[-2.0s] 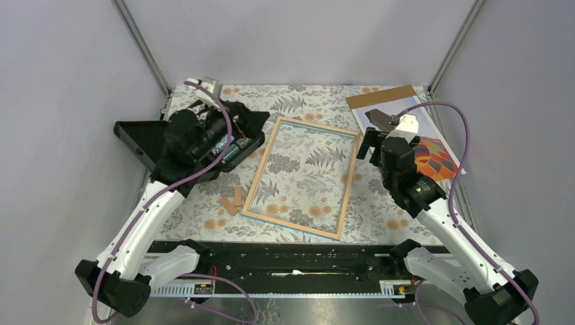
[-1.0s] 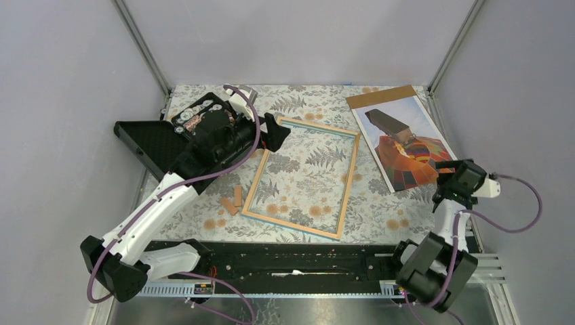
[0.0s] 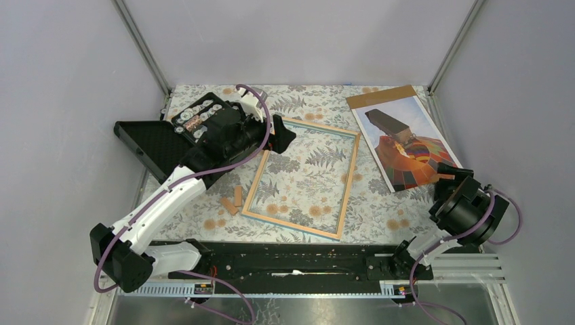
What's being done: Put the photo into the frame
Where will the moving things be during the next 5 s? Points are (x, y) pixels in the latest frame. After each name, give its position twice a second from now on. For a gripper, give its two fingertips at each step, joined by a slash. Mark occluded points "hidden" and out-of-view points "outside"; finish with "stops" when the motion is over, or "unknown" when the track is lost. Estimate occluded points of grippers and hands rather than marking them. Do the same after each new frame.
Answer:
robot's left gripper: (272, 125)/(295, 134) (273, 125)/(296, 134) (274, 126)/(296, 135) (275, 126)/(297, 136) (276, 127)/(299, 136) (278, 130)/(300, 138) (278, 130)/(300, 138) (279, 130)/(301, 138) (279, 131)/(301, 139) (280, 131)/(302, 139) (307, 149)/(325, 148)
robot's right gripper: (441, 163)/(439, 180) (438, 165)/(438, 166) (448, 159)/(448, 161) (447, 163)/(447, 178) (445, 166)/(444, 181) (445, 161)/(444, 174) (452, 153)/(451, 167) (452, 165)/(453, 183) (454, 163)/(454, 177) (450, 165)/(450, 165) (456, 151)/(456, 151)

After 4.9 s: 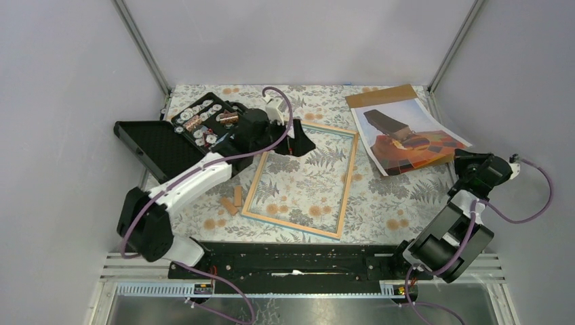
hot-air balloon photo: (406, 136) (405, 137) (405, 139) (405, 140) (405, 141) (403, 146) stops
robot's left gripper: (296, 142)/(316, 146) (347, 162)/(360, 151) (363, 164)/(373, 151) (371, 165)/(378, 154) (379, 156)/(380, 153) (377, 149)/(377, 149) (311, 144)/(311, 144) (267, 181)/(267, 181) (266, 184)/(266, 184) (266, 188)/(266, 188) (267, 189)/(267, 189)
robot's right gripper: (458, 150)/(458, 150) (453, 152)/(453, 152) (451, 154)/(451, 154) (450, 155)/(450, 155) (450, 156)/(450, 156) (466, 146)/(474, 171) (407, 121)/(426, 136) (387, 133)/(404, 145) stops

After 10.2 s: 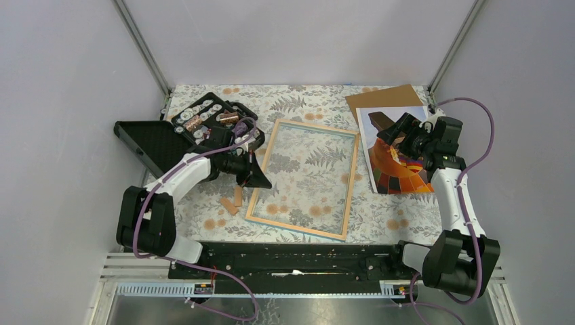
robot's left gripper: (271, 186)/(272, 186) (272, 190)/(272, 190) (271, 195)/(271, 195) (265, 197)/(270, 195) (262, 191)/(272, 187) (266, 199)/(280, 197) (256, 193)/(279, 192) (256, 183)/(280, 182) (263, 184)/(285, 183) (268, 186)/(290, 183) (272, 187)/(293, 183)
robot's right gripper: (378, 134)/(395, 144) (378, 134)/(395, 144) (374, 136)/(391, 146) (365, 142)/(382, 152) (356, 153)/(373, 165) (351, 156)/(366, 165) (355, 160)/(366, 166) (352, 161)/(364, 167) (348, 160)/(359, 166) stops

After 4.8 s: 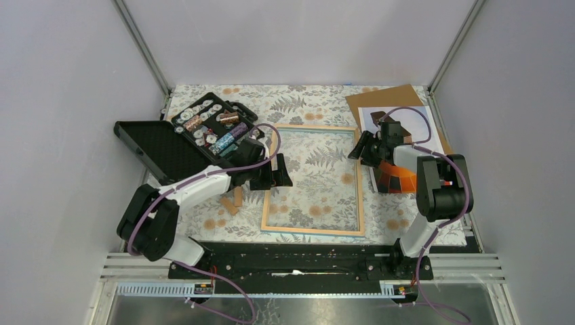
robot's left gripper: (272, 187)/(292, 184) (275, 187)/(296, 183) (255, 174)/(279, 172) (255, 181)/(277, 175) (264, 184)/(283, 175) (276, 167)/(290, 156) (282, 162)/(292, 149) (254, 170)/(275, 162) (258, 184)/(278, 175) (245, 164)/(264, 155) (233, 177)/(250, 165)
robot's right gripper: (348, 156)/(359, 162) (347, 157)/(357, 162) (343, 157)/(356, 164) (348, 160)/(358, 166) (351, 162)/(355, 164) (359, 156)/(362, 157) (351, 160)/(354, 162) (347, 158)/(356, 163) (354, 158)/(368, 163) (304, 181)/(323, 171) (282, 226)/(290, 213)

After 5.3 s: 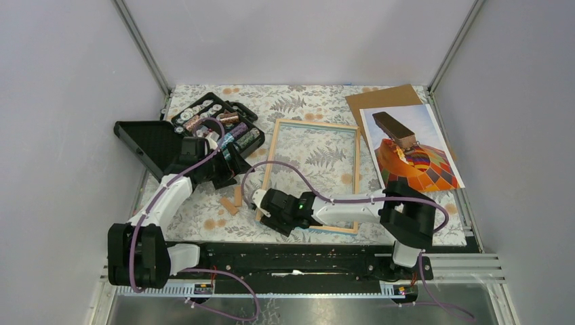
wooden picture frame: (313, 174) (313, 175) (314, 176) (314, 177) (313, 173) (312, 169) (312, 166) (310, 164) (307, 161) stops
robot's left gripper: (237, 181)/(253, 169) (243, 189)/(258, 176) (253, 197)/(263, 182) (268, 194)/(273, 179) (277, 190)/(277, 183) (275, 183)/(274, 178) (275, 177)/(275, 173) (275, 175)/(274, 170) (272, 175)/(271, 170) (273, 185)/(272, 175) (269, 191)/(273, 177)
robot's right gripper: (281, 229)/(286, 217) (283, 225)/(284, 220) (279, 222)/(281, 217) (279, 218)/(280, 214) (276, 221)/(281, 208) (299, 188)/(323, 177) (348, 180)/(365, 194) (337, 183)/(344, 198) (339, 167)/(339, 180) (346, 156)/(344, 166) (345, 160)/(344, 166)

